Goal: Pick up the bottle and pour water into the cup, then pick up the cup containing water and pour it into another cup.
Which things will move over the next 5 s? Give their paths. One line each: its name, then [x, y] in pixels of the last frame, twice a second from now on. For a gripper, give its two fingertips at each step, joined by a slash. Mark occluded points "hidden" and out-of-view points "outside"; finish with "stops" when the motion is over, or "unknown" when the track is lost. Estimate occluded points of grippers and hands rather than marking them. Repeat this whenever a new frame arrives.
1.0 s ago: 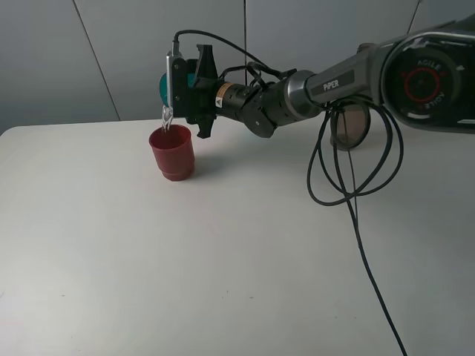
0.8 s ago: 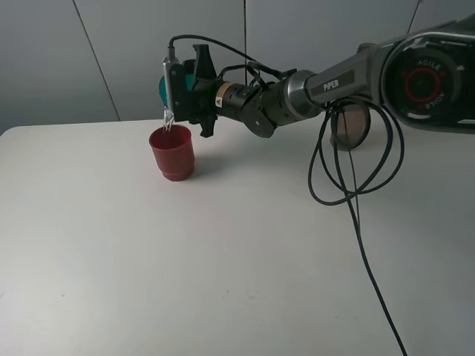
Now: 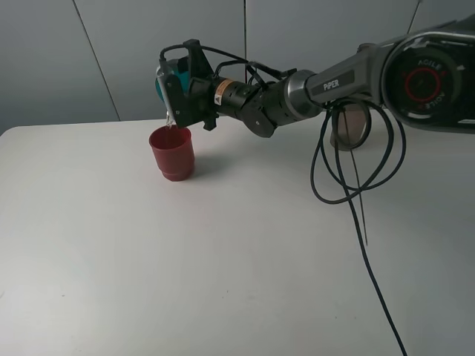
teal translucent cup: [178, 82] [175, 81] [171, 80] [182, 80] [201, 80] [232, 94] [255, 123] [255, 135] stops
black robot gripper: [180, 101]/[168, 68] [178, 97]/[161, 66] [177, 94]/[154, 64] [182, 93]/[168, 66] [190, 94]/[197, 69] [211, 103]/[236, 84] [232, 124]/[263, 115] [233, 135]/[264, 126] [233, 141]/[271, 126] [248, 153]/[290, 130] [318, 112]/[359, 92]

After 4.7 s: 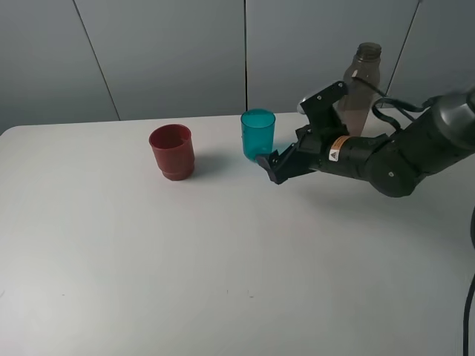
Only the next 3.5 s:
black robot gripper: [258, 158]/[298, 133] [352, 86]/[393, 70] outside outside outside outside outside outside

